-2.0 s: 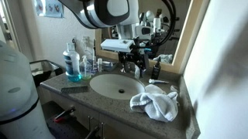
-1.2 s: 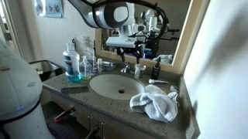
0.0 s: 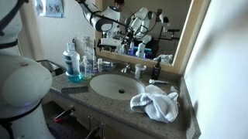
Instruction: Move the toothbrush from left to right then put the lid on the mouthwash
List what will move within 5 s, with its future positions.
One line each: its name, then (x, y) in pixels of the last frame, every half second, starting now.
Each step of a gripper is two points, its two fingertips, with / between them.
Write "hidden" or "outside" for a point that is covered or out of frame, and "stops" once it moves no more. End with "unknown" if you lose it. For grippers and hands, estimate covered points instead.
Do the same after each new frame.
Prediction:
electric toothbrush: (95, 57) (95, 57) (95, 57) (95, 57) (95, 57) (95, 57) (95, 57) (95, 57) (95, 56) (100, 53) (105, 49)
gripper: (111, 52)/(101, 51) (105, 51)/(96, 50) (99, 48)/(90, 48) (97, 48)/(88, 48) (97, 50)/(89, 49) (98, 51)/(90, 50) (96, 50)/(92, 50) (95, 50)/(93, 50) (96, 49)/(93, 49) (96, 46)/(94, 46) (100, 43)/(98, 44)

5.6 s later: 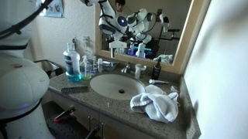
electric toothbrush: (112, 44) (127, 46) (141, 48) (152, 49) (162, 58) (162, 67) (162, 71) stops
gripper: (114, 45)/(111, 45) (130, 47)/(127, 47) (144, 46)/(140, 46) (154, 47)/(150, 47) (164, 55)/(160, 55) (164, 66)/(160, 65) (164, 71)/(160, 70) (164, 72)/(160, 71) (168, 71)/(158, 69) (169, 72)/(157, 69) (168, 70)/(157, 67)

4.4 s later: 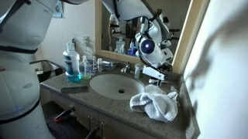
gripper: (168, 72)/(157, 69) (169, 70)/(157, 67) (166, 71)/(155, 68) (161, 72)/(149, 69) (145, 70)/(134, 67) (130, 69)/(119, 68) (123, 66)/(112, 66) (119, 40)/(108, 41) (105, 27)/(95, 28) (100, 34)/(90, 34) (97, 39)/(88, 39)

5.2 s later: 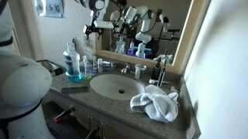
gripper: (98, 39)/(88, 39) (95, 40)/(85, 41) (89, 44)/(79, 44) (88, 51)/(78, 51) (86, 56)/(76, 55) (84, 58)/(74, 58) (84, 61)/(73, 60) (84, 63)/(74, 63) (85, 65)/(75, 65) (85, 66)/(76, 67) (85, 67)/(76, 67)

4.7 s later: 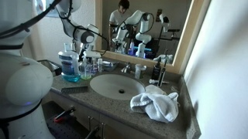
black mouthwash lid: hidden hidden hidden hidden hidden (82, 53) (80, 43) (77, 32) (70, 33) (69, 36) (69, 38)
gripper: (85, 67)/(76, 67) (85, 67)/(76, 68) (84, 68)/(79, 68) (83, 67)/(78, 68) (83, 62)/(79, 63) (85, 53)/(80, 54) (83, 41)/(78, 42) (79, 30)/(74, 30) (74, 31)/(67, 30) (69, 34)/(61, 33) (71, 37)/(63, 36)

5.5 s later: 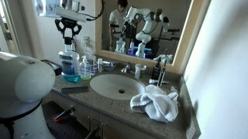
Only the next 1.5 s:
gripper: (72, 39)/(65, 38) (71, 39)/(64, 38) (73, 39)/(62, 37) (76, 36)/(60, 34)

